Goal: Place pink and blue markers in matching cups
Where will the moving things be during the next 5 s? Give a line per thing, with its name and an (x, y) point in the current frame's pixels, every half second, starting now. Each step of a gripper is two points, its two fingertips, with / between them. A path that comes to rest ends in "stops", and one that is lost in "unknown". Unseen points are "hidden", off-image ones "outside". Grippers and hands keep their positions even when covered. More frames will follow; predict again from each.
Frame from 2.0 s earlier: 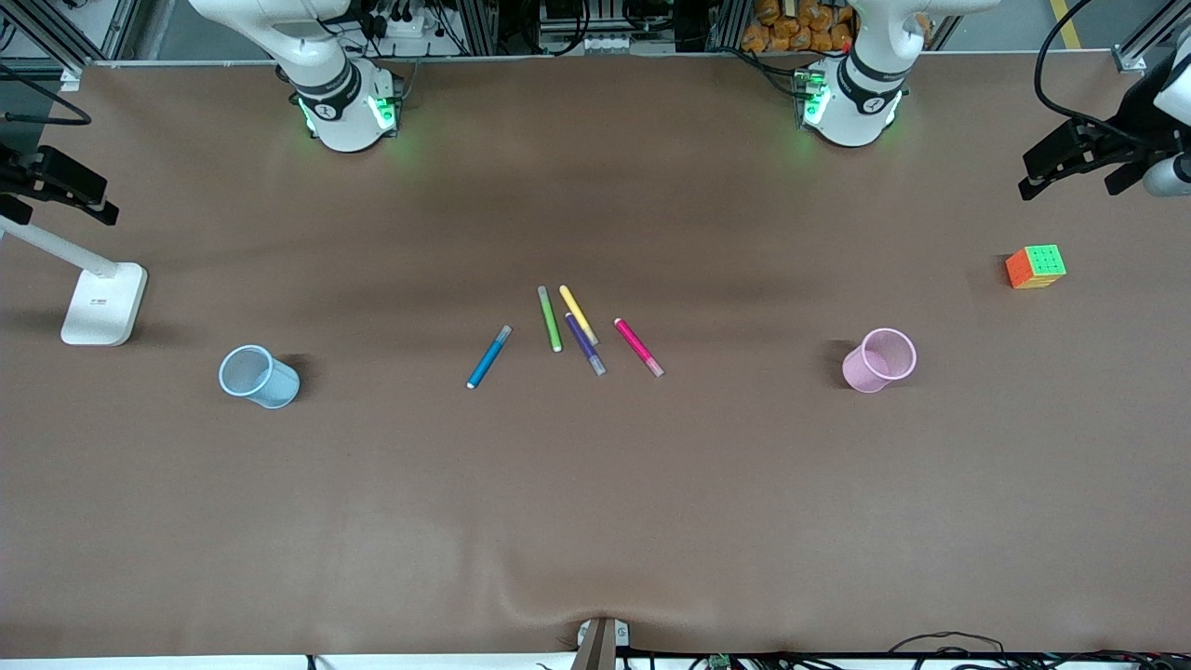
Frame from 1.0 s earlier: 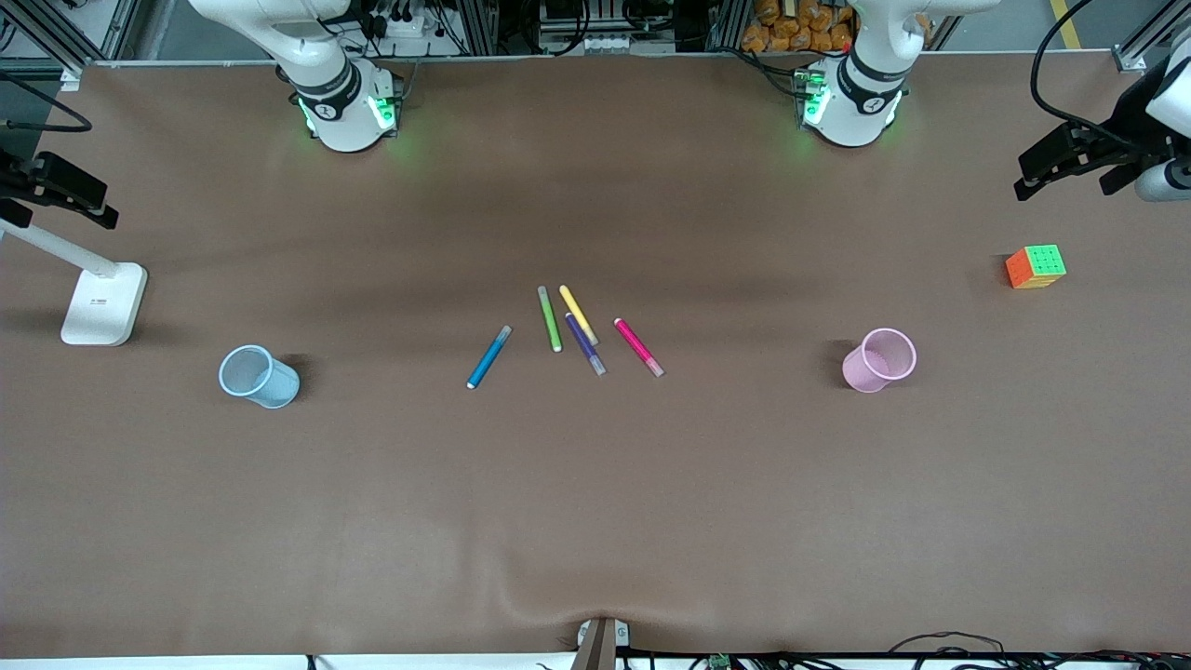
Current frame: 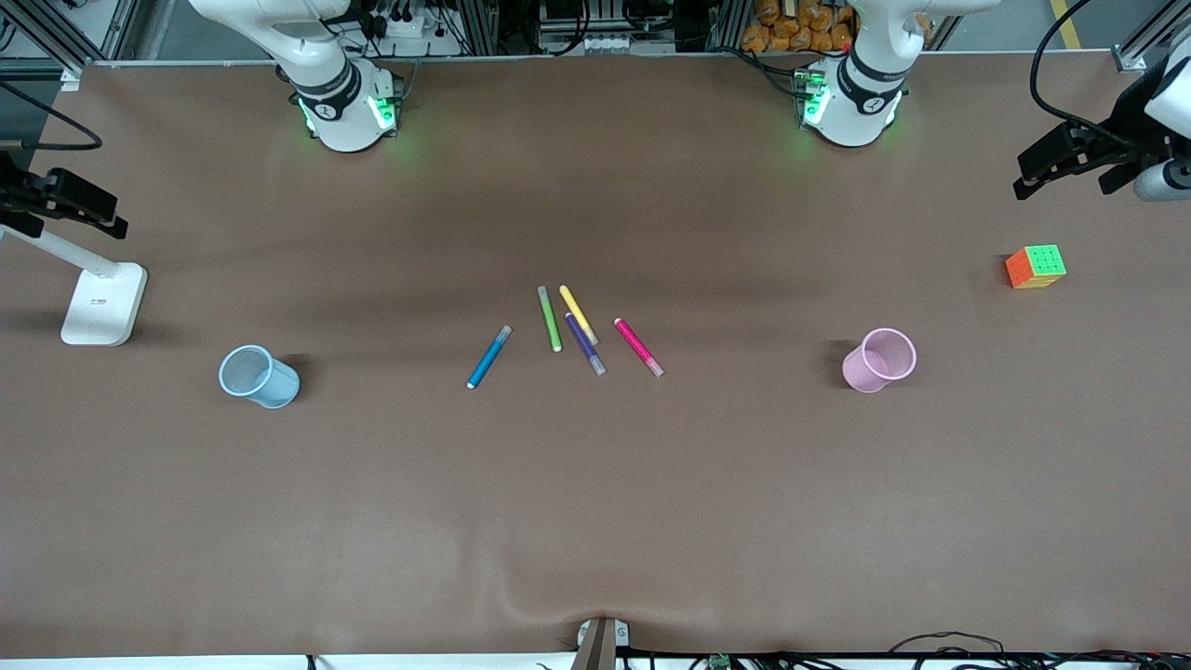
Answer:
robot's left gripper: (1023, 196)/(1102, 190) (1023, 196)/(1102, 190) (1022, 196)/(1101, 190) (1018, 199)/(1096, 193) (1012, 204)/(1090, 197) (979, 221)/(1054, 216) (908, 252)/(979, 244) (842, 278)/(909, 265) (766, 295)/(825, 277) (699, 319)/(753, 295) (664, 331)/(713, 306)

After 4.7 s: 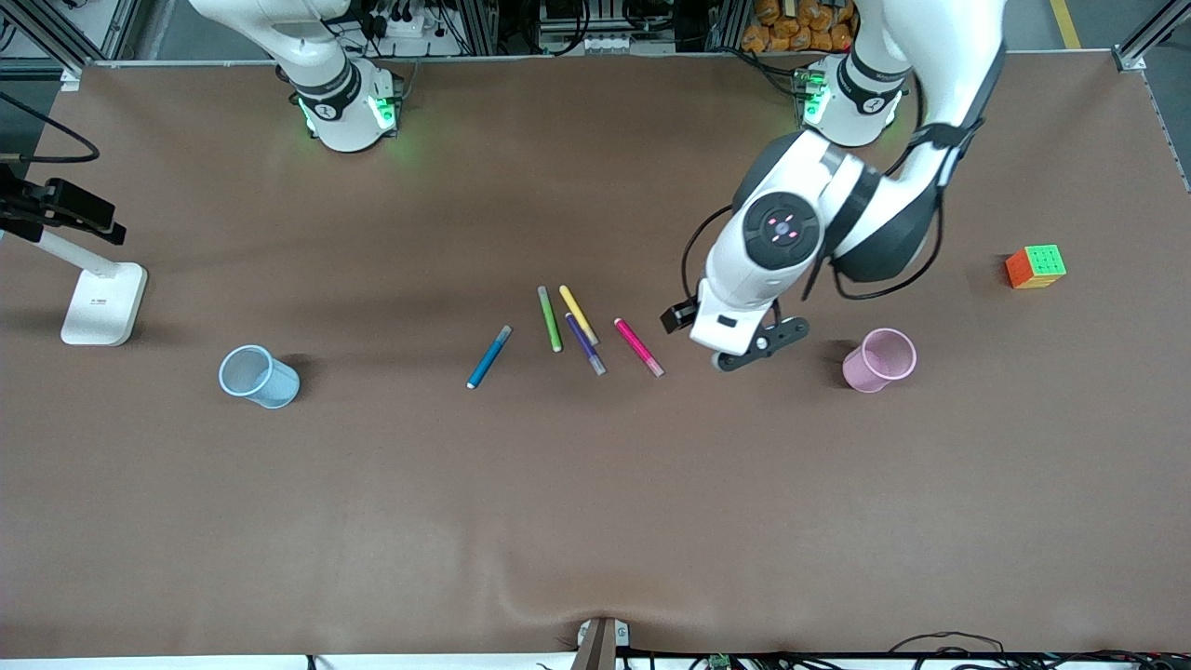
pink marker: (638, 346) (638, 346) (638, 346) (638, 346) (638, 346) hidden hidden (633, 352) (662, 350) (692, 349) (751, 354)
robot's left gripper: (682, 324)/(733, 299) (656, 336)/(703, 311) (635, 351)/(677, 325) (629, 361)/(668, 333) (620, 362)/(657, 333) (624, 363)/(656, 337) (632, 358)/(643, 349) (636, 359)/(643, 353) (651, 372)/(659, 366) (691, 363)/(699, 356) (766, 365)/(775, 358)
robot's right gripper: (43, 235)/(120, 237) (46, 238)/(122, 240) (67, 256)/(140, 258) (72, 259)/(145, 261) (98, 267)/(166, 269) (137, 281)/(201, 287) (186, 278)/(250, 289) (242, 299)/(298, 314) (336, 313)/(390, 336) (415, 321)/(463, 345) (434, 340)/(479, 364)

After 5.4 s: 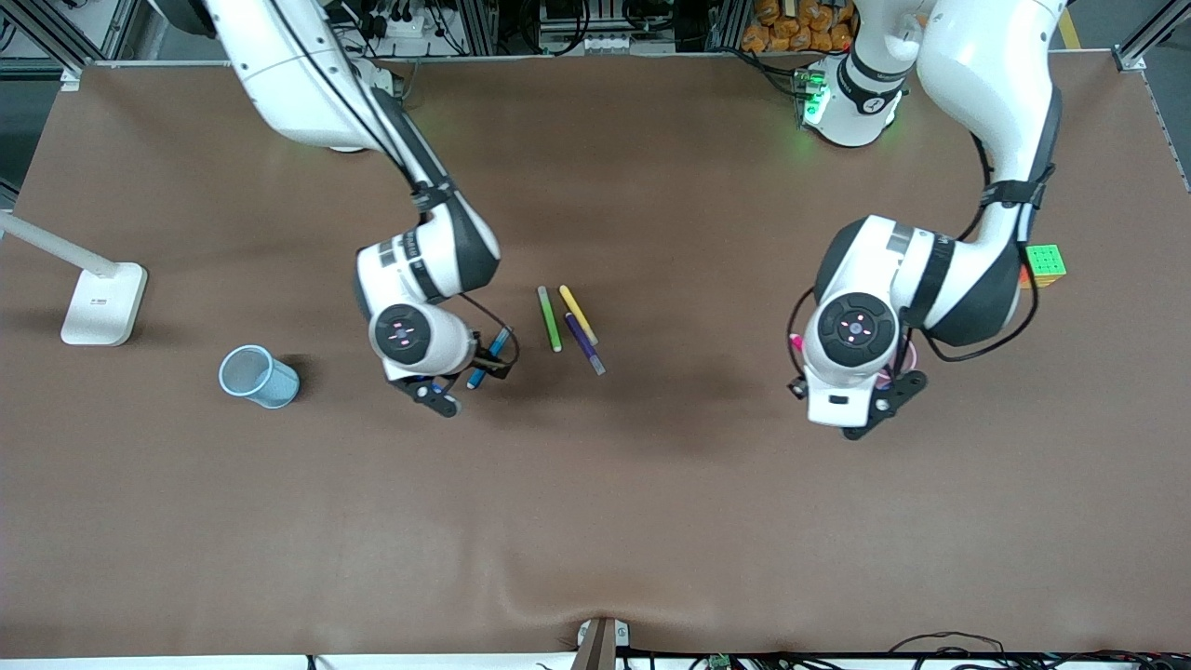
pink marker: (813, 361) hidden hidden hidden hidden hidden hidden hidden hidden hidden (891, 359)
blue marker: (488, 357) (488, 357) (488, 357) (488, 357) (487, 357) (465, 361) (347, 380) (266, 372) (251, 363) (251, 356) (251, 350)
robot's left gripper: (822, 373)/(831, 366) (897, 369)/(905, 361) (928, 359)/(935, 350) (926, 368)/(931, 358) (921, 376)/(932, 353) (920, 377)/(932, 352) (911, 383)/(935, 344) (895, 378)/(925, 337) (899, 364)/(939, 329) (921, 351)/(968, 323) (937, 323)/(992, 307)
robot's right gripper: (455, 340)/(497, 364) (470, 336)/(509, 360) (486, 335)/(513, 350) (489, 329)/(509, 340) (498, 334)/(506, 338) (483, 330)/(491, 335) (362, 336)/(371, 340) (266, 340)/(275, 344) (245, 329)/(252, 333) (262, 325)/(269, 330) (258, 324)/(264, 329)

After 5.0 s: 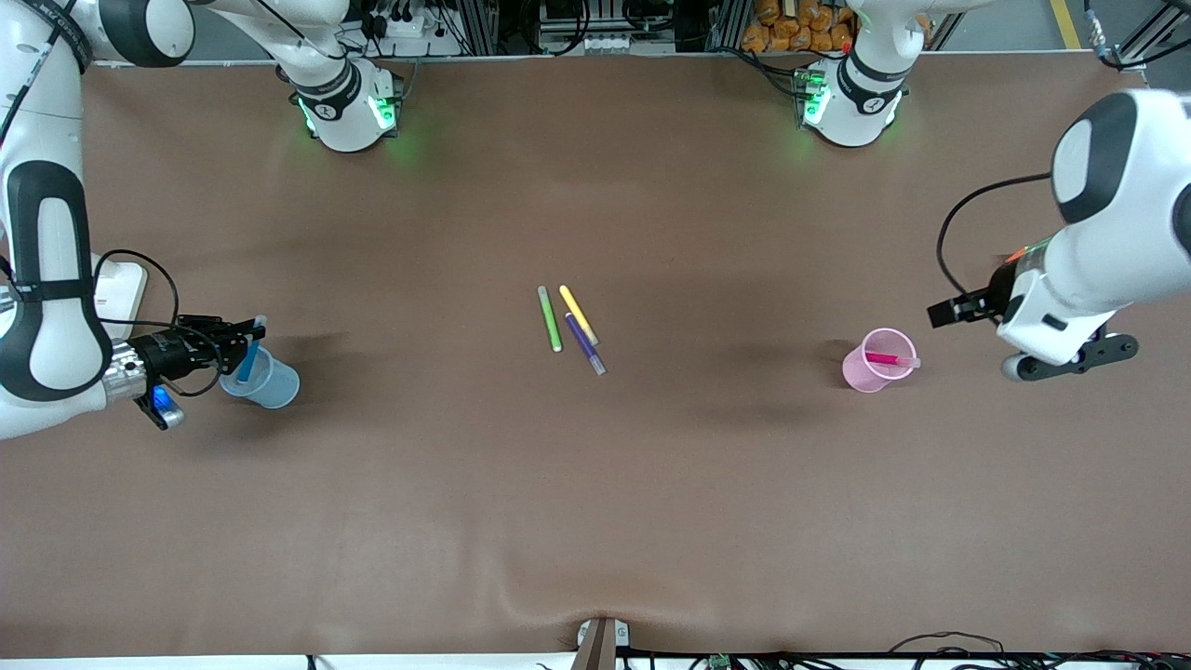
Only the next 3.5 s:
robot's left gripper: (941, 320)/(997, 305) (975, 278)/(1046, 268) (1009, 253)/(1083, 244) (1027, 238)/(1102, 228) (1021, 239)/(1096, 229) (1009, 238)/(1083, 230) stops
robot's right gripper: (257, 324)/(263, 329) (266, 326)/(272, 332) (250, 329)/(272, 352) (198, 347)/(230, 375) (124, 333)/(170, 356) (69, 271)/(137, 286) (32, 230)/(109, 245) (70, 188)/(139, 198)

